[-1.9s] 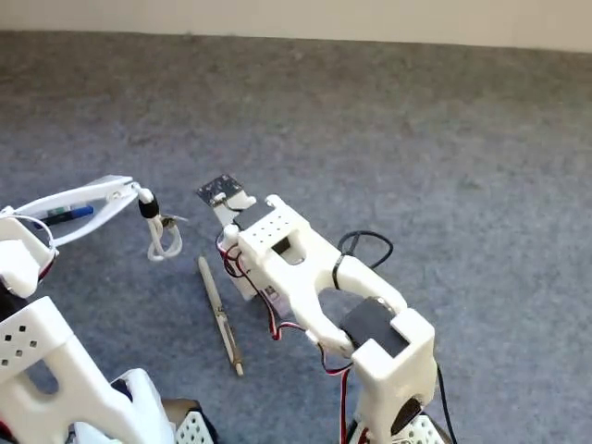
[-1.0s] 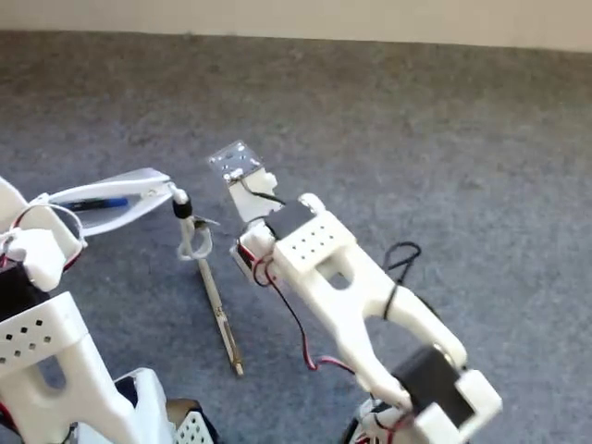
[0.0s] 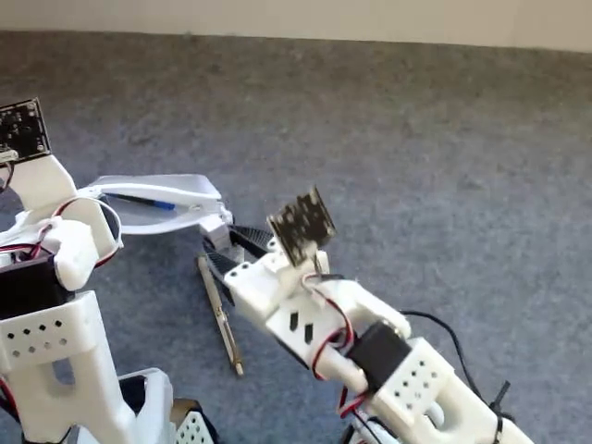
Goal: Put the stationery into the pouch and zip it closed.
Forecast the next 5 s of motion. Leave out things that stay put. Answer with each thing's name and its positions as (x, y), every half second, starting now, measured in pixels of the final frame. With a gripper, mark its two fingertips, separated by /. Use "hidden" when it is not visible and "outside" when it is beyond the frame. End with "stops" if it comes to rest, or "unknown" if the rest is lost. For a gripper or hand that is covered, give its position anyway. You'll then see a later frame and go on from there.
translucent mesh zipper pouch: (154, 205) (154, 207) (154, 207) (155, 208) (155, 208) (155, 208) (148, 208) (116, 209) (88, 211) (78, 209) (64, 211)
lavender eraser: (215, 235) (196, 230) (175, 224) (162, 213) (161, 201) (155, 211) (127, 205) (95, 213) (69, 219) (62, 220) (50, 224)
left gripper: (101, 208)/(108, 212) (101, 209)/(109, 212) (102, 209)/(109, 213) (102, 210)/(109, 214) (103, 210)/(110, 214) (103, 210)/(110, 214) (97, 211)/(104, 215) (67, 219)/(74, 223) (41, 225)/(48, 230) (32, 226)/(40, 231) (22, 230)/(29, 234)
right gripper: (205, 241)/(228, 228) (185, 234)/(210, 217) (164, 227)/(190, 208) (150, 215)/(176, 199) (147, 204)/(171, 186) (134, 221)/(158, 191) (141, 234)/(164, 203) (159, 254)/(181, 226) (178, 269)/(201, 245) (201, 266)/(228, 248) (213, 280)/(241, 265)

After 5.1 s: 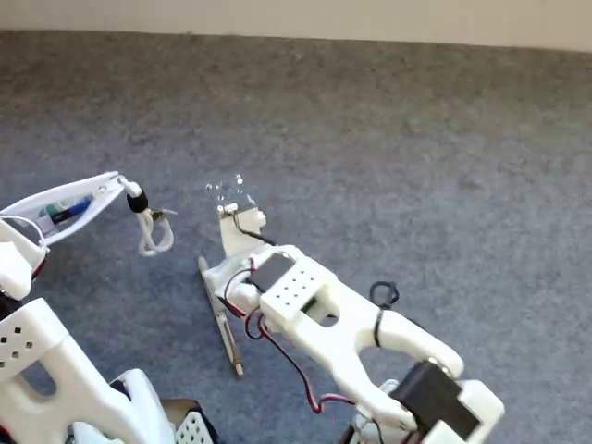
translucent mesh zipper pouch: (61, 211) (61, 211) (61, 211) (61, 211) (63, 210) (83, 206) (138, 199) (155, 199) stops
lavender eraser: (47, 225) (47, 225) (47, 225) (47, 225) (49, 224) (67, 216) (116, 198) (130, 197) stops
cream pen with gold clip: (220, 315) (220, 315) (220, 315) (220, 315) (228, 317) (239, 319) (243, 308) (241, 296) (227, 280) (208, 262) (193, 252)
left gripper: (19, 230)/(27, 235) (19, 230)/(27, 235) (19, 230)/(27, 235) (19, 230)/(27, 235) (21, 230)/(28, 234) (39, 223)/(47, 227) (91, 206)/(98, 210) (106, 206)/(114, 210) stops
right gripper: (215, 283)/(243, 269) (205, 290)/(234, 276) (195, 295)/(223, 281) (200, 294)/(221, 283) (209, 290)/(219, 285) (217, 285)/(227, 279) (218, 260)/(230, 254) (214, 240)/(227, 232) (204, 226)/(219, 217) (190, 212)/(208, 202) (181, 211)/(201, 199)

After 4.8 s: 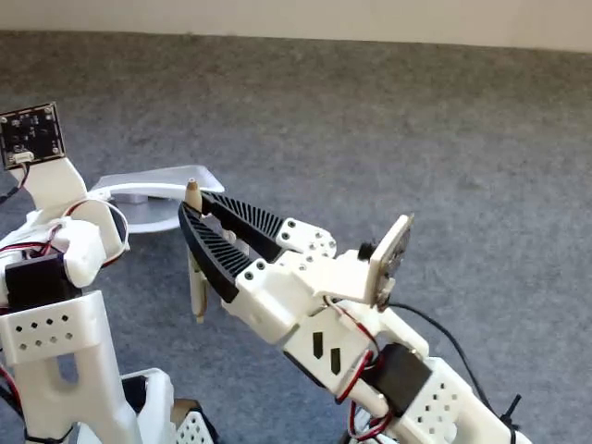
translucent mesh zipper pouch: (158, 199) (161, 200) (165, 202) (167, 202) stops
lavender eraser: (133, 197) (136, 199) (140, 202) (141, 202) (143, 203) (143, 203) hidden hidden hidden hidden hidden
cream pen with gold clip: (196, 251) (190, 254) (183, 257) (182, 217) (181, 176) (174, 177) (173, 187) (174, 197) (176, 207) (171, 210) (171, 210)
left gripper: (109, 206)/(117, 210) (112, 208)/(120, 212) (116, 210)/(123, 214) stops
right gripper: (182, 204)/(202, 193) (180, 222)/(201, 206) (179, 239)/(200, 219) (178, 196)/(201, 179) (178, 153)/(203, 139) (168, 152)/(188, 139) (165, 176)/(186, 159) (164, 203)/(187, 180) (164, 231)/(189, 202) (185, 230)/(213, 203) (228, 223)/(260, 203)

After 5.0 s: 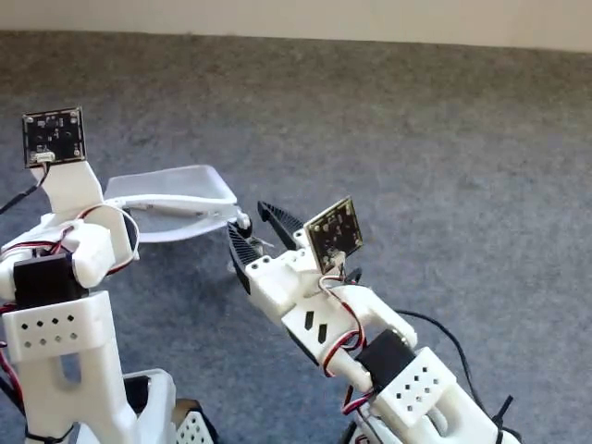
translucent mesh zipper pouch: (171, 203) (171, 203) (171, 203) (171, 203) (172, 203) (172, 203) (175, 205) (200, 203) (234, 217) (269, 230) (299, 238)
cream pen with gold clip: (171, 210) (171, 210) (171, 210) (171, 210) (171, 210) (171, 211) (173, 212) (197, 213) (232, 223) (268, 234) (298, 240)
left gripper: (120, 211)/(128, 215) (120, 211)/(128, 215) (120, 211)/(128, 215) (120, 211)/(128, 215) (120, 211)/(128, 215) (120, 211)/(128, 215) (122, 209)/(130, 213) (160, 192)/(167, 196) (193, 202)/(199, 207) (227, 212)/(232, 219) (257, 221)/(260, 229)
right gripper: (228, 223)/(260, 203) (237, 240)/(266, 221) (231, 232)/(258, 213) (234, 223)/(260, 201) (236, 228)/(256, 211) (238, 233)/(253, 221) (236, 265)/(250, 253) (235, 312)/(252, 292) (240, 315)/(259, 296) (246, 319)/(265, 299) (255, 318)/(276, 298)

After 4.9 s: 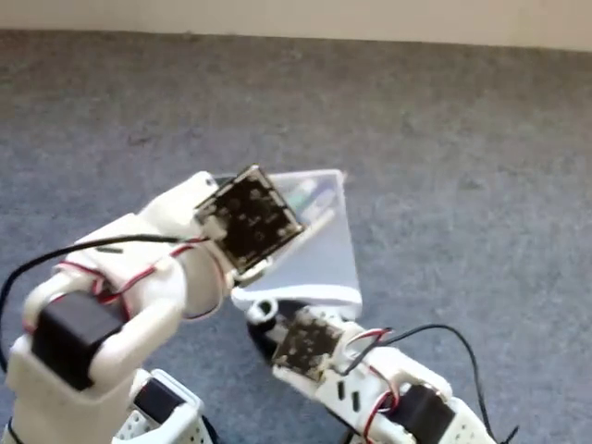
translucent mesh zipper pouch: (296, 241) (309, 229) (322, 218) (333, 207) (340, 199) (341, 195) (340, 191) (339, 188) (339, 187) (339, 189) (337, 192)
cream pen with gold clip: (296, 242) (308, 230) (319, 218) (328, 206) (332, 197) (332, 194) hidden hidden hidden hidden hidden
left gripper: (253, 220)/(257, 228) (270, 225)/(273, 233) (286, 231)/(289, 238) (298, 230)/(301, 237) (299, 222)/(303, 230) (298, 221)/(302, 228) (304, 220)/(309, 227) (311, 219)/(316, 227) (313, 218)/(318, 226) (313, 218)/(318, 227) (310, 222)/(314, 229)
right gripper: (250, 322)/(271, 302) (275, 301)/(297, 282) (300, 279)/(324, 263) (322, 259)/(346, 245) (331, 243)/(356, 232) (331, 237)/(356, 227) (331, 236)/(356, 227) (331, 235)/(356, 227) (347, 217)/(371, 210) (364, 199)/(387, 192) (378, 185)/(400, 181)

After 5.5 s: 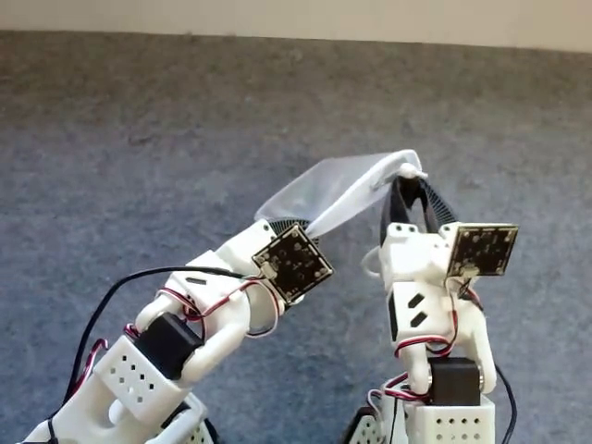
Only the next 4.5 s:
translucent mesh zipper pouch: (336, 192) (335, 191) (335, 190) (343, 197) (362, 216) (370, 231) (370, 239) stops
lavender eraser: hidden hidden hidden hidden (339, 188) (342, 193) (346, 198) stops
cream pen with gold clip: hidden hidden hidden hidden (363, 215) (370, 222) (378, 228) stops
left gripper: (310, 222)/(314, 229) (309, 220)/(314, 227) (308, 217)/(314, 224) (298, 212)/(309, 225) (273, 204)/(298, 230) (262, 201)/(295, 229) (251, 201)/(272, 216) (207, 191)/(216, 196) (175, 199)/(182, 201) (159, 225)/(166, 227)
right gripper: (397, 179)/(417, 177) (406, 170)/(426, 168) (416, 161)/(435, 160) (430, 159)/(454, 162) (451, 166)/(487, 177) (454, 175)/(494, 187) (429, 183)/(447, 186) (392, 184)/(398, 184) (377, 216)/(383, 215) (367, 259)/(374, 256)

